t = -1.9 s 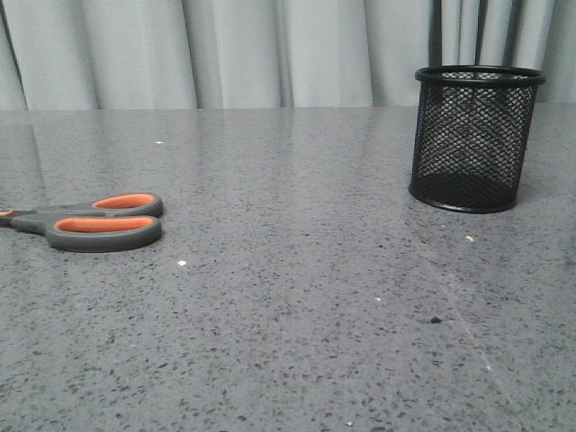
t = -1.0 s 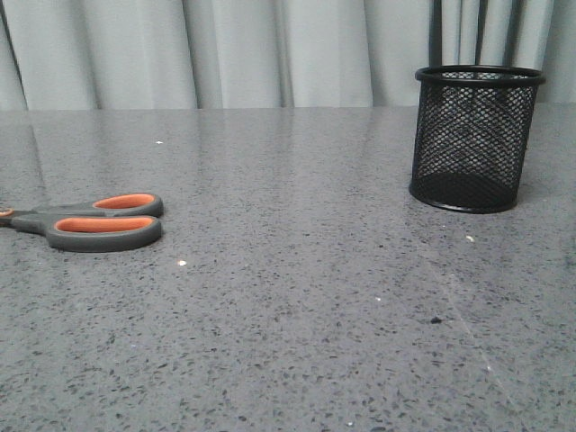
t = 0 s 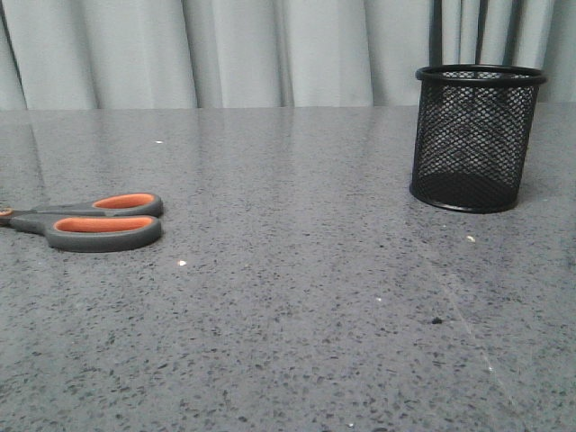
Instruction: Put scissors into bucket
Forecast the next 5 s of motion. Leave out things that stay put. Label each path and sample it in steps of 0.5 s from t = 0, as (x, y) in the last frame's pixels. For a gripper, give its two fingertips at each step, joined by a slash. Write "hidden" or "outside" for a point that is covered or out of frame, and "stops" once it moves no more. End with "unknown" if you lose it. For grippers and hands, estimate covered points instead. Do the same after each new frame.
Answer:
grey and orange scissors: (63, 221) (63, 221) (63, 221) (63, 221) (64, 220) (63, 220) (66, 218) (71, 217) (87, 188) hidden hidden
robot's left gripper: outside outside (46, 161)/(25, 202) (100, 218)/(76, 256) (93, 233)/(66, 270) (56, 257)/(25, 294) (79, 258)/(52, 295) (88, 267)/(65, 300) (85, 270)/(71, 292) (144, 46)/(143, 65) outside

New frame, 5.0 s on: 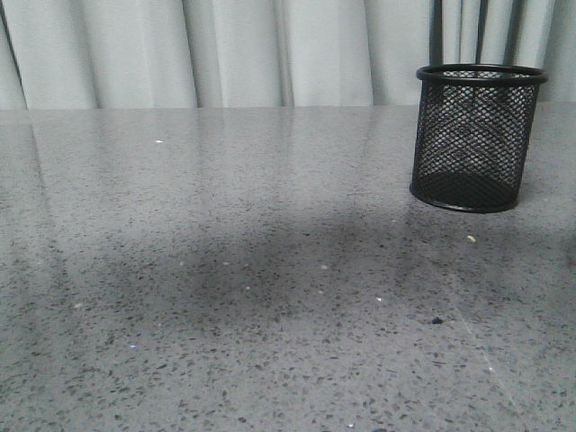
grey and orange scissors: hidden hidden hidden hidden (503, 15) (507, 54) (511, 79) stops

